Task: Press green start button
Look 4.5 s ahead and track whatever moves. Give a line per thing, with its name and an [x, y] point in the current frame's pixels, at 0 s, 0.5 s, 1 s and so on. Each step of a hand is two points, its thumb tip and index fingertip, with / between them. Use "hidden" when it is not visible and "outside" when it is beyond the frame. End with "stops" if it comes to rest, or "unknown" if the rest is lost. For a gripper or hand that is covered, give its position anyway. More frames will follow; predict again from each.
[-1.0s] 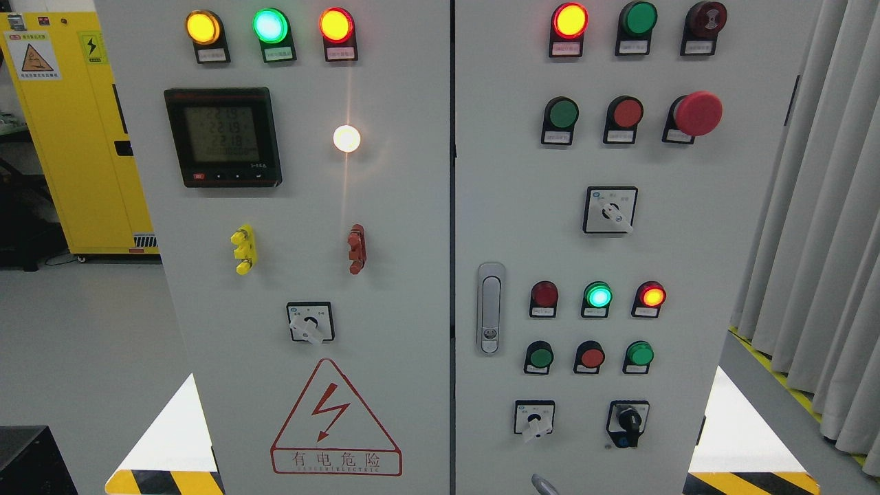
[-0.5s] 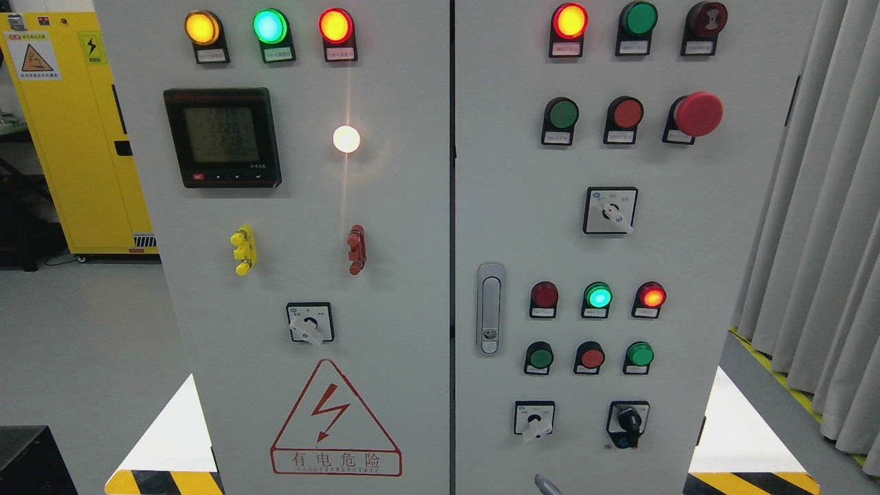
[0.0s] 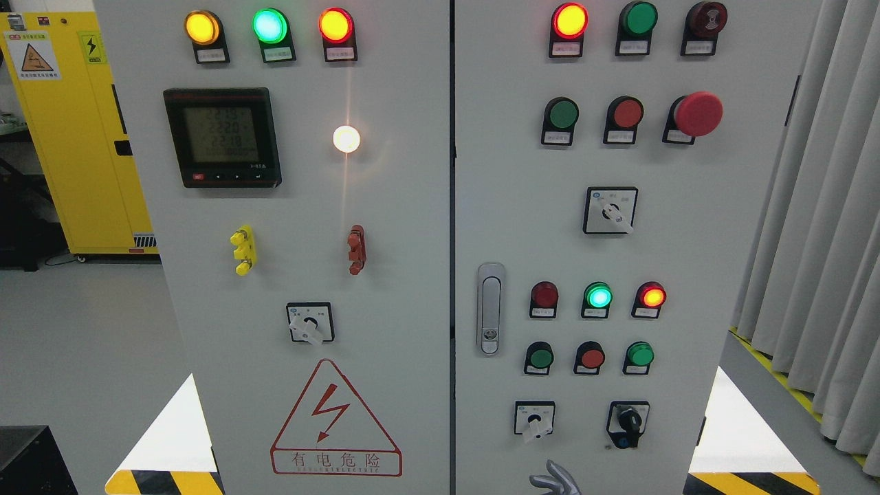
robot hand: [536, 494]/[549, 462] [526, 477]/[527, 422] [536, 450]/[523, 384] [543, 427]/[526, 365] [549, 422]/[533, 362] [555, 418]/[540, 362] [558, 417]/[543, 362] [558, 423]/[549, 366] [558, 435]/[559, 374] [558, 447]/[570, 383]

